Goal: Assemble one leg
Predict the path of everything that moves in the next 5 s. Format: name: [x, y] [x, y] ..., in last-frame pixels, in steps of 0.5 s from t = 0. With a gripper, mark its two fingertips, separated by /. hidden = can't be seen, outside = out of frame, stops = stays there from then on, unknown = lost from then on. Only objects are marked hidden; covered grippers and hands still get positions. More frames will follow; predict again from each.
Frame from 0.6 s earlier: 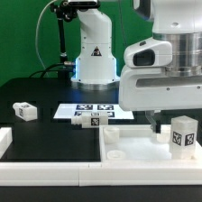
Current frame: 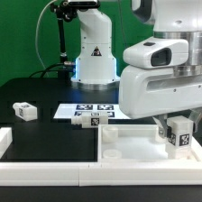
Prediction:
white table leg with tags: [179, 138] [180, 138] [181, 138] [182, 139] [182, 139] [182, 139] [184, 139] [184, 139] [184, 138] [183, 138] [181, 138]
gripper: [168, 137]/[188, 133] [172, 136]/[187, 133] [175, 135]/[193, 135] [173, 135]/[191, 135] [165, 137]/[198, 131] [164, 137]/outside [175, 136]/[193, 136] [177, 134]/[193, 138] [179, 134]/[189, 139] [184, 133]/[186, 139] [184, 133]/[182, 139]

